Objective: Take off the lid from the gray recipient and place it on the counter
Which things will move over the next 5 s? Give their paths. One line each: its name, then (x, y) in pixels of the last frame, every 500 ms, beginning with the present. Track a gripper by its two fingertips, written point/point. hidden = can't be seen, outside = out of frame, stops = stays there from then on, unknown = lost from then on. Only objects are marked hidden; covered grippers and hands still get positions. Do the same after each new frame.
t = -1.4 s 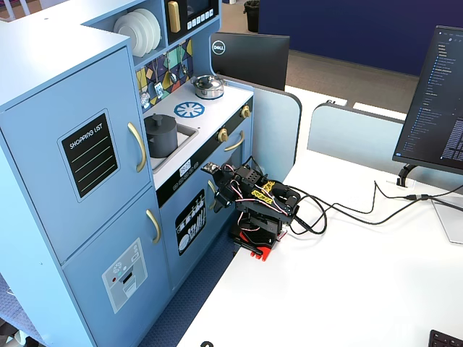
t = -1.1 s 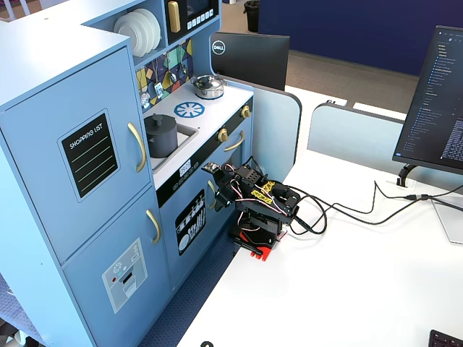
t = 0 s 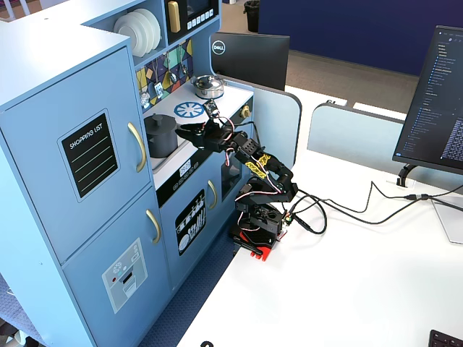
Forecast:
gray round lid: (160, 124) (160, 124) (160, 124) (160, 124) (159, 122) (158, 110) (198, 100) (203, 116) stops
black robot gripper: (175, 131)/(179, 127) (161, 130)/(173, 120) (153, 127)/(166, 117) (148, 127)/(157, 116) (150, 124)/(153, 119) (153, 109)/(157, 105) (195, 98)/(198, 95) (198, 114)/(203, 111) (197, 115)/(202, 112) (191, 116)/(204, 111) (186, 117)/(206, 110)

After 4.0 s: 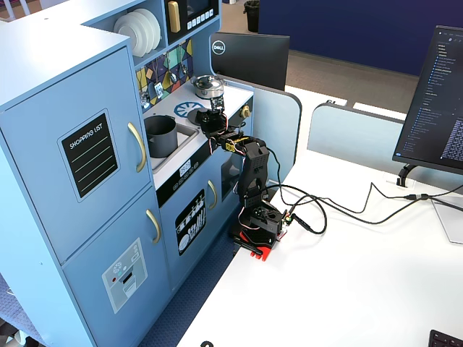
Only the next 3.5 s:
black robot gripper: (197, 115)/(202, 112) (191, 116)/(204, 111) (186, 117)/(206, 110) (192, 136)/(209, 129) (207, 165)/(211, 162) (212, 203)/(213, 200) (214, 215)/(214, 212) (215, 215)/(215, 212)

